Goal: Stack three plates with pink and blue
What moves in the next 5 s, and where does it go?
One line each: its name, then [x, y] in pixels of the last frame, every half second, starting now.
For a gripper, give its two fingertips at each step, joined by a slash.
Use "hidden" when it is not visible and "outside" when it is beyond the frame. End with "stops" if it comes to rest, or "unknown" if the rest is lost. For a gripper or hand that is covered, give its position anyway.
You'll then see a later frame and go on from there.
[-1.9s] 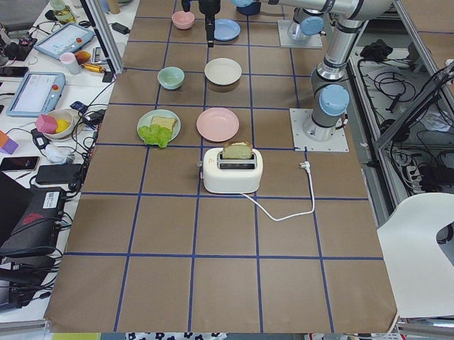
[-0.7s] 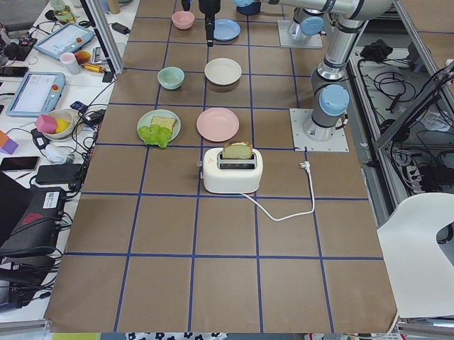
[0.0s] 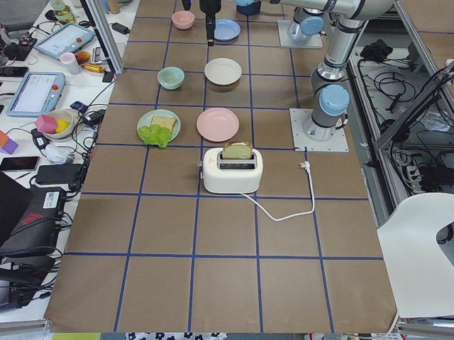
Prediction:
robot's left gripper: [211, 47]/[211, 32] [211, 47]/[211, 32] [211, 47]/[211, 33] [211, 47]/[211, 33] [212, 47]/[212, 33] [211, 47]/[211, 33] [211, 47]/[211, 33] [211, 47]/[211, 33] [212, 49]/[212, 35] [210, 72]/[212, 59] [213, 103]/[216, 91]
robot's right gripper: outside outside outside outside outside [216, 4]/outside [215, 7]/outside [213, 8]/outside [212, 8]/outside [216, 13]/[215, 4] [220, 16]/[218, 8]

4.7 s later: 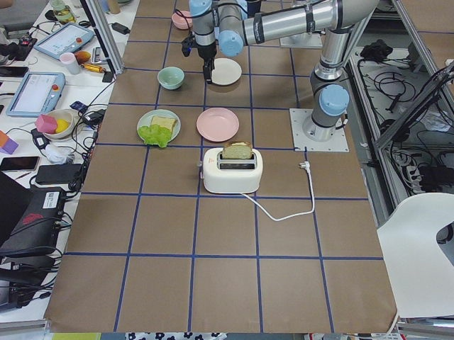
pink plate: [218, 124] [218, 124] [218, 124] [215, 123] [213, 122] [210, 107] [207, 82] [212, 73] [218, 70] [223, 67] [223, 70]
blue plate: hidden hidden [223, 30] [223, 29] [223, 29] hidden hidden hidden hidden [216, 22] [212, 12]
robot's left gripper: [211, 85]/[213, 72] [214, 109]/[217, 96] [215, 114]/[217, 102] [216, 116]/[218, 106] [216, 110]/[216, 109] [211, 94]/[212, 93] [209, 67]/[209, 66] [217, 54]/[217, 53] [223, 52]/[223, 51] [224, 51]/[224, 51] [222, 52]/[222, 44]
robot's right gripper: [218, 15]/[216, 6] [222, 17]/[219, 9] [223, 19]/[220, 11] [223, 21]/[221, 14] [224, 22]/[222, 17] [224, 22]/[224, 18] [225, 23]/[225, 19] [225, 22]/[225, 20] [224, 21]/[224, 20] [219, 13]/[219, 12] [215, 0]/[215, 0]

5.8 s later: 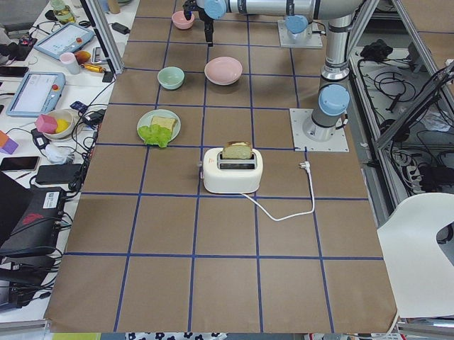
blue plate: hidden hidden hidden [215, 33] [217, 43] [219, 49] [221, 54] [223, 59] [222, 62] [221, 65] [221, 67]
robot's left gripper: [212, 46]/[212, 33] [218, 40]/[218, 26] [214, 47]/[215, 31] [212, 51]/[213, 36] stops
robot's right gripper: outside [213, 4]/[213, 3] [214, 11]/[214, 11] [219, 21]/[219, 21] [220, 32]/[220, 32] [223, 39]/[223, 39] [225, 44]/[225, 43] [227, 48]/[227, 48] [227, 52]/[227, 52] [226, 56]/[226, 55] [225, 57]/[226, 56]

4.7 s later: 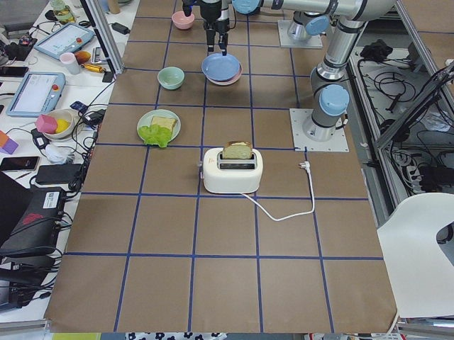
robot's right gripper: [226, 56]/[226, 56] [226, 57]/[226, 57] [227, 57]/[227, 57] [221, 56]/[223, 51] [212, 43]/[213, 37] [209, 21]/[210, 15] outside outside outside stops

